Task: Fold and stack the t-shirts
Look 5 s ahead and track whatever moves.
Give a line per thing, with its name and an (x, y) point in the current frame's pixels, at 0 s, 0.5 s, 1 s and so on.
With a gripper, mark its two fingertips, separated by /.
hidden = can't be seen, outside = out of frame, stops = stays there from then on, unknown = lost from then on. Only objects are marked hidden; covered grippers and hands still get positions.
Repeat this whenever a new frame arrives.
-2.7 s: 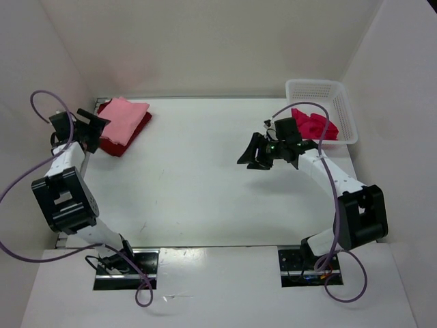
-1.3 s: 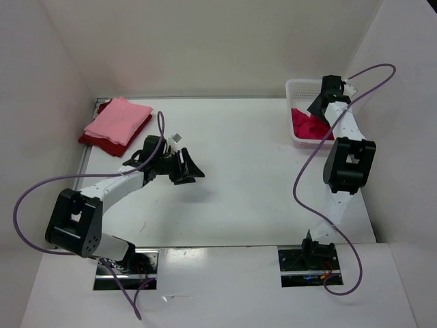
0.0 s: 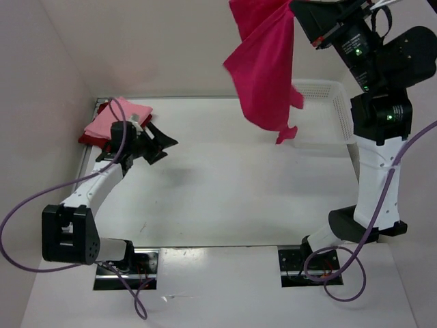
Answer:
crimson t-shirt: (265, 65) (226, 168) (217, 185) (212, 182) (212, 182) (210, 183) (204, 185) stops
robot's left gripper: (167, 153)/(177, 142) (151, 157)/(159, 145) (173, 164)/(186, 157) (174, 151)/(188, 146) (194, 162)/(202, 159) (185, 158)/(185, 158) (171, 146)/(172, 145) (155, 159)/(170, 146) (179, 135)/(196, 131) (213, 144)/(230, 150) (216, 143)/(223, 146)
robot's right gripper: (290, 1)/(290, 1) (246, 99)/(246, 99) (238, 98)/(238, 98) (239, 133)/(241, 134) (244, 194)/(254, 199) (247, 201)/(247, 201) (241, 120)/(242, 121) (243, 192)/(254, 197) (241, 197)/(251, 202) stops

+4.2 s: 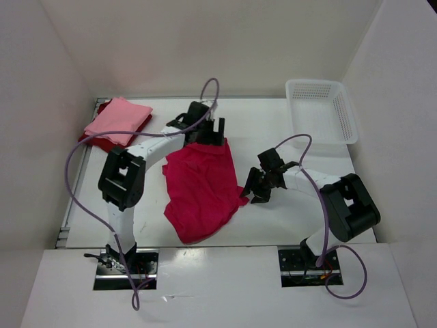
crimson t-shirt: (203, 187) (203, 187) (203, 187) (203, 187) (203, 187) (203, 185) (202, 126) (205, 65) (213, 113) (217, 156) (217, 156)
robot's left gripper: (204, 139)/(222, 142) (214, 143)/(223, 146) (220, 147)/(227, 150) (221, 151)/(223, 151) (221, 147)/(221, 147) (212, 125)/(212, 125) (183, 98)/(183, 98) (108, 47)/(108, 47) (137, 154)/(140, 152) (140, 171)/(154, 160) (160, 193)/(164, 190)
robot's right gripper: (241, 197)/(250, 201) (240, 196)/(249, 200) (241, 195)/(250, 199) (240, 194)/(249, 198) (242, 194)/(251, 198) (246, 200)/(247, 200) (240, 119)/(240, 119) (270, 40)/(270, 40) (260, 193)/(260, 193) (254, 182)/(259, 185) (257, 178)/(257, 178)

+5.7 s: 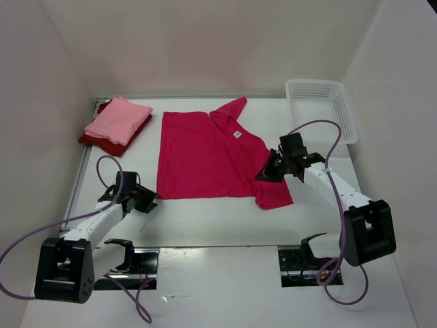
crimson t-shirt: (217, 156) (217, 156) (217, 156) (211, 154) (206, 152) (206, 152) (206, 131) (205, 107) (205, 83) (204, 84) (203, 89)
robot's left gripper: (156, 203)/(159, 197) (156, 201)/(158, 196) (157, 199)/(158, 196) (150, 177)/(150, 177) (134, 161)/(134, 161) (136, 154)/(136, 154) (140, 154)/(140, 154) (145, 113)/(145, 113) (65, 18)/(65, 18) (104, 63)/(104, 63) (117, 50)/(117, 50)
robot's right gripper: (255, 178)/(255, 178) (254, 177)/(254, 177) (254, 178)/(254, 178) (255, 175)/(262, 179) (259, 194)/(266, 199) (263, 203)/(268, 207) (263, 210)/(264, 210) (259, 136)/(259, 136) (331, 19)/(331, 19) (294, 17)/(294, 17) (284, 28)/(284, 28)

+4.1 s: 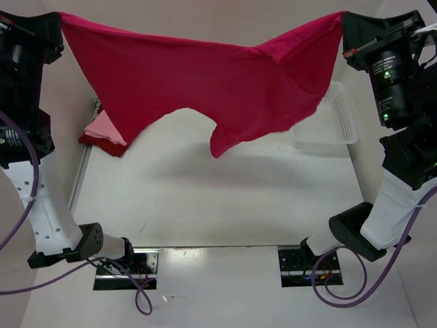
crimson t-shirt: (205, 79) (204, 84) (204, 87) (213, 85) (215, 140) (216, 142) (217, 141) (217, 137) stops
robot's left gripper: (57, 12)/(57, 12) (116, 79)/(116, 79) (108, 35)/(108, 35) (122, 95)/(122, 95) (138, 165)/(138, 165) (139, 173)/(139, 173) (140, 155)/(140, 155) (141, 147)/(141, 147) (138, 145)/(141, 141) (137, 160)/(139, 156) (142, 169)/(145, 166)
robot's right gripper: (341, 12)/(341, 12) (277, 34)/(277, 34) (291, 13)/(291, 13) (284, 84)/(284, 84) (281, 173)/(281, 173) (282, 189)/(282, 189) (275, 148)/(275, 148) (274, 130)/(274, 130) (271, 124)/(271, 124) (276, 127)/(276, 127) (282, 159)/(289, 165)

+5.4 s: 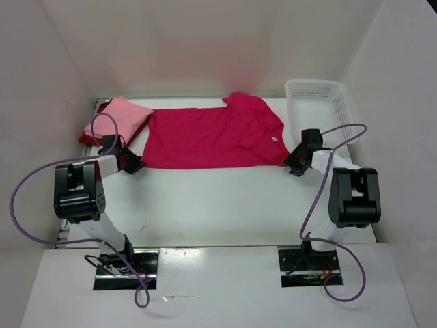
crimson t-shirt: (216, 135) (216, 135) (215, 141) (215, 158) (214, 164) stops
robot's left gripper: (144, 164)/(144, 164) (144, 164)/(144, 164) (138, 171)/(138, 171) (133, 183)/(133, 183) (128, 197)/(137, 184) (170, 175)/(172, 174) (168, 187)/(170, 185) (176, 184)/(179, 183) stops
robot's right gripper: (284, 166)/(290, 171) (284, 163)/(285, 164) (289, 164)/(289, 164) (285, 187)/(285, 187) (287, 189)/(290, 191) (274, 189)/(274, 189) (274, 179)/(276, 180) (246, 177)/(253, 182) (246, 181)/(250, 183) (242, 166)/(242, 166) (226, 162)/(232, 164)

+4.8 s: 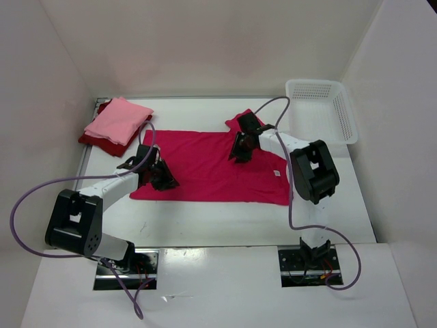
crimson t-shirt: (214, 165) (214, 165) (214, 165) (214, 174) (213, 181) stops
robot's left gripper: (176, 186)/(178, 184) (178, 176)/(181, 175) (187, 189)/(189, 188) (184, 205)/(186, 204) (175, 189)/(176, 188) (140, 147)/(147, 142) (136, 144)/(142, 141) (138, 147)/(142, 145) (140, 146)/(140, 146) (142, 148)/(142, 148) (143, 148)/(143, 148)
robot's right gripper: (229, 160)/(234, 162) (236, 168)/(236, 168) (226, 189)/(226, 189) (225, 203)/(225, 203) (225, 201)/(229, 202) (222, 181)/(222, 181) (225, 177)/(225, 177) (228, 174)/(228, 174) (245, 144)/(252, 147) (245, 124)/(253, 127) (241, 117)/(247, 119)

